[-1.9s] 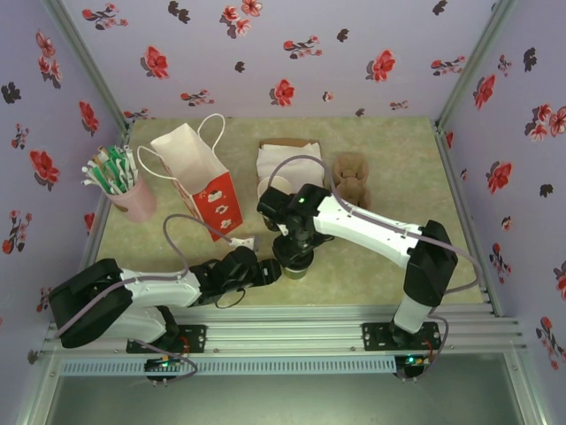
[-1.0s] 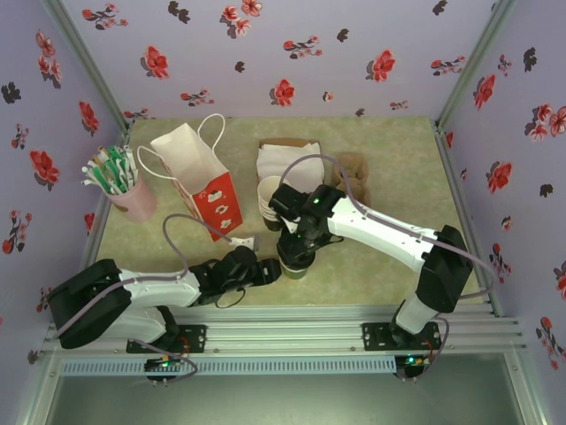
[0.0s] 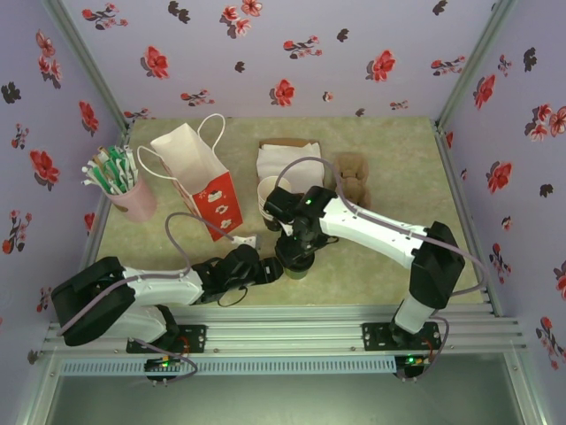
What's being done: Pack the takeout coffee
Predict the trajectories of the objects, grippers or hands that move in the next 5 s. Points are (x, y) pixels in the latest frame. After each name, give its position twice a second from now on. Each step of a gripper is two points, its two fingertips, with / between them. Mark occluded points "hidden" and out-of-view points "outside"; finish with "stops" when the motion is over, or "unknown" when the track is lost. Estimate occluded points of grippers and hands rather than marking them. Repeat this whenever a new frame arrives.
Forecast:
robot's left gripper: (266, 267)/(281, 265) (266, 267)/(281, 265) (260, 262)/(275, 260) (242, 260)/(259, 258) (244, 253)/(262, 251) (268, 250)/(276, 248) (275, 252)/(279, 251) (277, 250)/(280, 249) (269, 254)/(274, 253) (272, 262)/(278, 261) (275, 268)/(281, 267)
robot's right gripper: (289, 260)/(308, 250) (289, 261)/(308, 250) (289, 261)/(308, 250) (285, 264)/(309, 250) (283, 259)/(311, 243) (321, 249)/(321, 249) (313, 252)/(313, 251) (311, 252)/(311, 252) (314, 252)/(315, 252) (311, 253)/(312, 253) (307, 245)/(308, 245)

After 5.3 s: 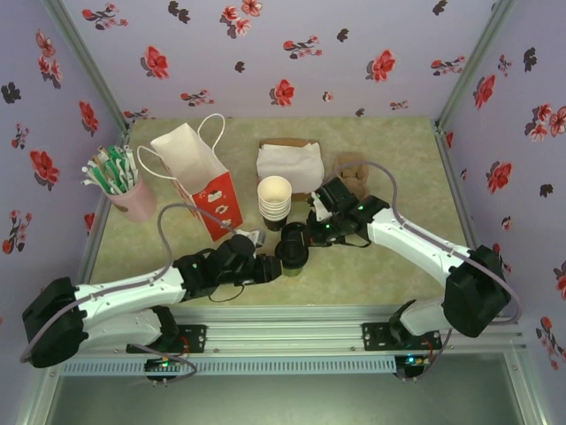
robot's left gripper: (276, 268)/(282, 267) (264, 258)/(271, 257) (265, 252)/(272, 250) (267, 252)/(273, 250) (268, 253)/(274, 251) (261, 252)/(272, 249) (219, 238)/(243, 235) (172, 227)/(208, 224) (188, 177)/(218, 182) (206, 178)/(221, 182) (214, 183)/(222, 186)
robot's right gripper: (306, 241)/(307, 241) (313, 250)/(315, 250) (308, 256)/(310, 256) (307, 256)/(309, 256) (307, 256)/(309, 256) (316, 250)/(324, 249) (326, 240)/(353, 235) (334, 234)/(367, 230) (340, 228)/(375, 228) (344, 231)/(379, 233) (346, 232)/(381, 234)

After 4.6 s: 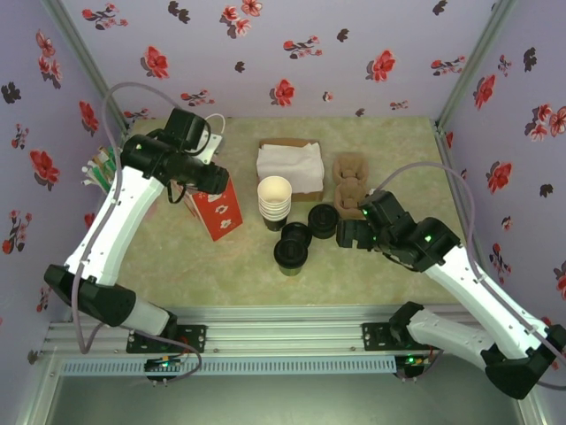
red and white paper bag: (199, 182) (201, 184) (210, 197) (229, 217) (233, 220) (236, 223) stops
robot's left gripper: (207, 179)/(222, 183) (217, 184)/(220, 185) (224, 198)/(224, 198) (250, 218)/(250, 218) (254, 222)/(270, 231) (255, 194)/(287, 211) (313, 189)/(346, 206) (321, 160)/(352, 171) stops
robot's right gripper: (345, 231)/(380, 233) (346, 232)/(381, 234) (346, 233)/(381, 235) (346, 233)/(381, 235) (344, 233)/(379, 236) (342, 217)/(375, 218) (352, 188)/(372, 191) (346, 180)/(361, 181) stops

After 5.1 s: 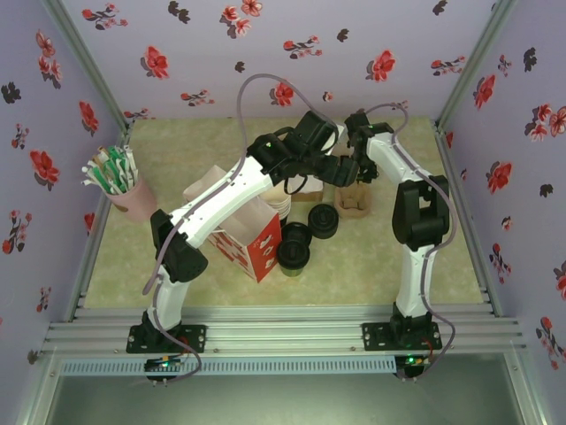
brown pulp cup carrier: (352, 183) (353, 183) (354, 182) (356, 182) (362, 160) (326, 157) (287, 167) (250, 180) (236, 190) (237, 193) (236, 188)
robot's left gripper: (321, 161)/(351, 171) (321, 161)/(350, 172) (321, 161)/(350, 172) (321, 162)/(351, 171) (299, 144)/(334, 155) (228, 163)/(263, 170) (165, 176)/(201, 174) (154, 195)/(188, 191) stops
robot's right gripper: (345, 181)/(358, 182) (347, 182)/(356, 183) (349, 181)/(357, 182) (353, 180)/(361, 181) (361, 157)/(370, 159) (325, 155)/(335, 154) (261, 174)/(270, 170) (232, 185)/(241, 181) (229, 194)/(238, 190) (230, 200)/(239, 196) (230, 190)/(239, 185)

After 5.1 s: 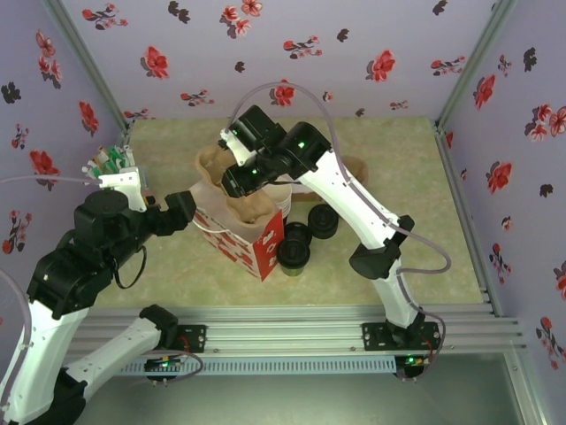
brown pulp cup carrier: (235, 187) (234, 187) (235, 194) (236, 202) (237, 209) (238, 215) (239, 220) hidden hidden hidden hidden
robot's right gripper: (229, 189)/(238, 184) (229, 191)/(237, 186) (225, 202)/(233, 197) (231, 203)/(239, 197) (230, 215)/(237, 208) (233, 219)/(239, 213) (235, 226)/(241, 219) (240, 236)/(245, 230) (240, 247)/(246, 240) (230, 246)/(244, 230) (219, 229)/(244, 204)

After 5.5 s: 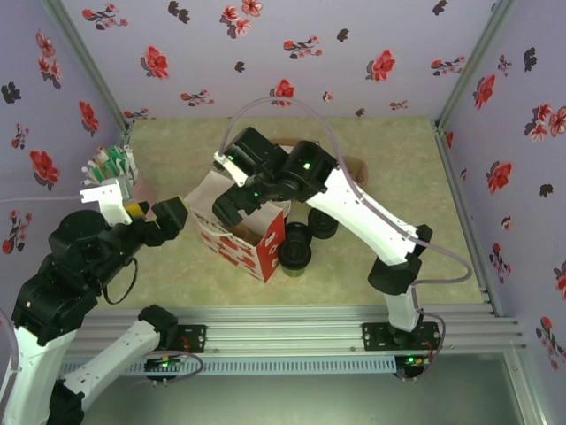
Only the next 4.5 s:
dark paper coffee cup: (294, 259) (294, 259) (294, 259) (294, 259) (295, 259) (298, 260) (309, 265) (316, 268) stops
black plastic lid: (294, 254) (294, 254) (294, 254) (294, 254) (295, 254) (299, 255) (310, 260) (318, 263) stops
robot's left gripper: (148, 202)/(181, 196) (142, 237)/(172, 229) (174, 261)/(194, 253) (185, 262)/(204, 253) stops
robot's right gripper: (223, 212)/(252, 186) (278, 223)/(309, 199) (297, 252)/(326, 234) (284, 255)/(314, 243) (281, 253)/(309, 242) (285, 254)/(310, 245) (300, 262)/(323, 249) (305, 264)/(330, 251) stops

